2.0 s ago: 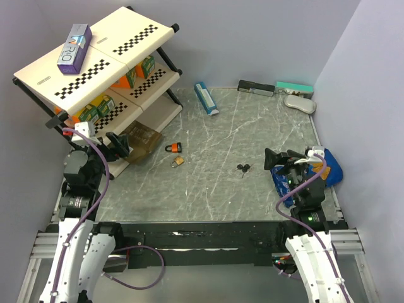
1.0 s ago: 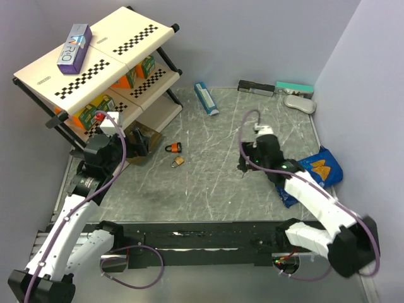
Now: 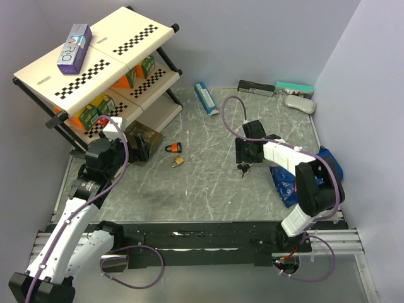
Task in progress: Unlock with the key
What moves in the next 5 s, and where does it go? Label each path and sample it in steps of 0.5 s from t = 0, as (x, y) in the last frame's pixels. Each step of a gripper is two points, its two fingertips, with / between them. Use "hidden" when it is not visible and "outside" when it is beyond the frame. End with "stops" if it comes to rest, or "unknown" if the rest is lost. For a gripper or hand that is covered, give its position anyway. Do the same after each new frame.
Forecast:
black-headed key bunch: (244, 169) (244, 169) (241, 169) (239, 170) (239, 170) (238, 170) (234, 172) (225, 167) (214, 170) (210, 174) (210, 176)
robot's left gripper: (127, 141)/(150, 142) (127, 141)/(150, 143) (128, 141)/(150, 143) (129, 141)/(151, 144) (129, 141)/(151, 144) (131, 142)/(153, 144) (140, 141)/(160, 147) (169, 147)/(182, 156) (192, 161)/(197, 175) (203, 172)/(207, 182) (206, 173)/(207, 181)
robot's right gripper: (238, 162)/(250, 162) (239, 164)/(250, 164) (238, 164)/(244, 164) (232, 169)/(243, 167) (235, 169)/(242, 167) (236, 169)/(241, 167) (236, 169)/(236, 169) (228, 161)/(228, 161) (214, 165)/(214, 165) (211, 168)/(211, 168) (210, 170)/(210, 170)

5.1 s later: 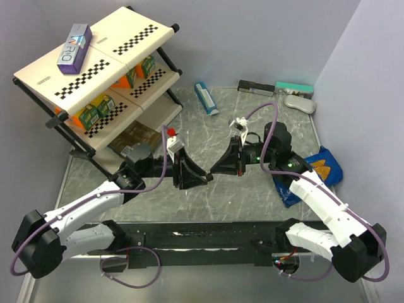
black-headed key bunch: (210, 176) (210, 177) (208, 178) (202, 185) (198, 189) (197, 190) (197, 191) (197, 192) (197, 192) (195, 189) (195, 182)
robot's left gripper: (206, 173)/(207, 182) (208, 183)/(208, 185) (207, 185)/(207, 185) (197, 192)/(197, 192) (196, 196)/(196, 196) (196, 196)/(196, 196) (196, 196)/(196, 196) (196, 196)/(196, 196) (197, 196)/(197, 196) (194, 191)/(198, 197) (190, 179)/(196, 186)
robot's right gripper: (210, 170)/(210, 170) (210, 170)/(210, 170) (211, 171)/(211, 169) (204, 185)/(209, 174) (198, 187)/(199, 183) (196, 187)/(197, 186) (196, 189)/(197, 187) (196, 191)/(197, 187) (197, 191)/(197, 190) (196, 188)/(196, 188) (197, 180)/(197, 180)

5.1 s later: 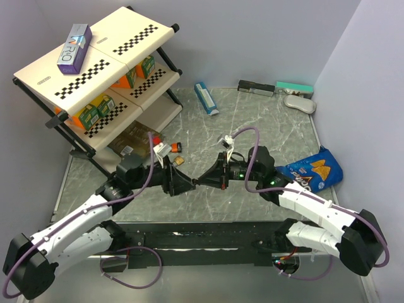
black-headed key bunch: (194, 182) (194, 178) (194, 175) (194, 175) (195, 178) (198, 190) (198, 199) (198, 198) (200, 198) stops
robot's left gripper: (190, 179)/(195, 186) (186, 174)/(192, 179) (189, 177)/(192, 180) (192, 180)/(193, 182) (193, 182)/(193, 182) (190, 194)/(191, 194) (190, 201)/(190, 201) stops
robot's right gripper: (197, 180)/(197, 180) (197, 175)/(197, 175) (198, 173)/(198, 173) (197, 174)/(197, 174) (197, 176)/(198, 175) (199, 185)/(203, 175) (189, 200)/(191, 191) (190, 198)/(190, 196) (198, 190)/(199, 187) (203, 189)/(208, 180) (198, 195)/(199, 187)

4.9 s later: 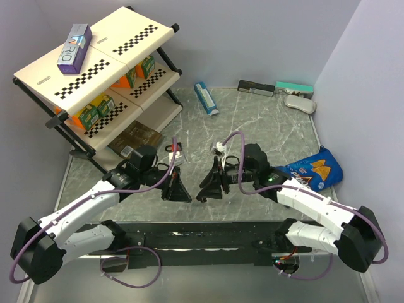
black-headed key bunch: (201, 199) (201, 200) (205, 197) (222, 172) (234, 167) (239, 165) (238, 166) (238, 166) (238, 167) (236, 169) (234, 168)
orange padlock: (174, 148) (174, 148) (174, 148) (174, 148) hidden (174, 148) hidden hidden hidden hidden (205, 129)
robot's left gripper: (191, 200)/(191, 200) (191, 200)/(191, 200) (189, 192)/(191, 197) (166, 164)/(182, 161) (168, 155)/(185, 149) (171, 153)/(187, 147) (173, 144)/(190, 139) (175, 143)/(193, 141) (174, 147)/(185, 146) (184, 148)/(193, 147) (201, 135)/(208, 131)
robot's right gripper: (198, 195)/(199, 187) (197, 199)/(198, 194) (197, 194)/(197, 194) (221, 163)/(221, 163) (234, 160)/(234, 160) (239, 160)/(239, 160) stops

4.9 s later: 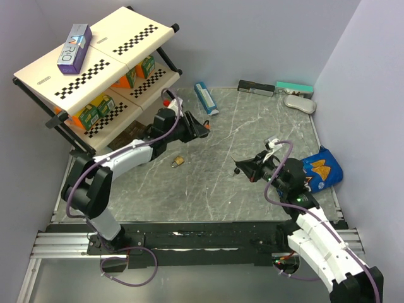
black-headed key bunch: (236, 168) (214, 172) (202, 168) (198, 168) (196, 166) (196, 166) (195, 162) (192, 160) (190, 157) (189, 156) (190, 153)
orange padlock: (206, 127) (194, 143) (189, 147) (189, 146) (189, 146) (189, 146) (188, 144) (185, 142) (182, 141) (182, 139) (184, 136)
robot's left gripper: (202, 134)/(209, 130) (192, 151)/(199, 146) (187, 155)/(192, 149) (187, 153)/(192, 147) (188, 154)/(193, 148) (188, 154)/(193, 148) (187, 153)/(192, 146) (185, 151)/(190, 144) (183, 149)/(187, 143) (183, 148)/(188, 141) (184, 146)/(189, 139)
robot's right gripper: (238, 162)/(238, 162) (213, 169)/(213, 169) (201, 165)/(201, 165) (198, 165)/(198, 165) (197, 163)/(197, 163) (196, 161)/(196, 161) (195, 158)/(195, 158) (192, 156)/(192, 156) (189, 154)/(189, 154) (189, 152)/(189, 152) (190, 150)/(190, 150)

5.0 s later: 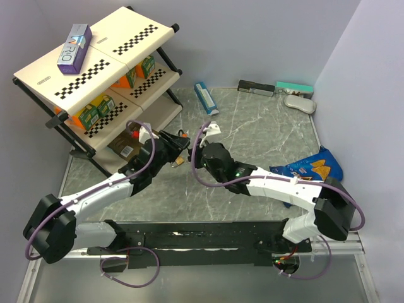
black-headed key bunch: (190, 153) (191, 150) (190, 149) (190, 149) (193, 151) (200, 150) (199, 150) (194, 173) (193, 184) (191, 182) (191, 180)
orange padlock: (184, 136) (186, 134) (185, 132) (185, 130) (188, 130) (199, 133) (202, 131) (206, 157) (205, 167) stops
robot's left gripper: (184, 146)/(189, 139) (187, 145)/(193, 139) (185, 141)/(190, 134) (187, 139)/(192, 133) (190, 141)/(195, 137) (195, 141)/(202, 137) (200, 141)/(207, 139) (201, 160)/(204, 165) (201, 170)/(201, 177) (201, 168)/(201, 175) (199, 165)/(201, 173)
robot's right gripper: (190, 150)/(190, 150) (191, 146)/(191, 146) (189, 142)/(189, 142) (192, 141)/(192, 141) (194, 144)/(194, 144) (199, 143)/(201, 143) (214, 153)/(230, 151) (214, 152)/(229, 141) (202, 159)/(212, 145) (203, 169)/(210, 157) (209, 162)/(209, 161)

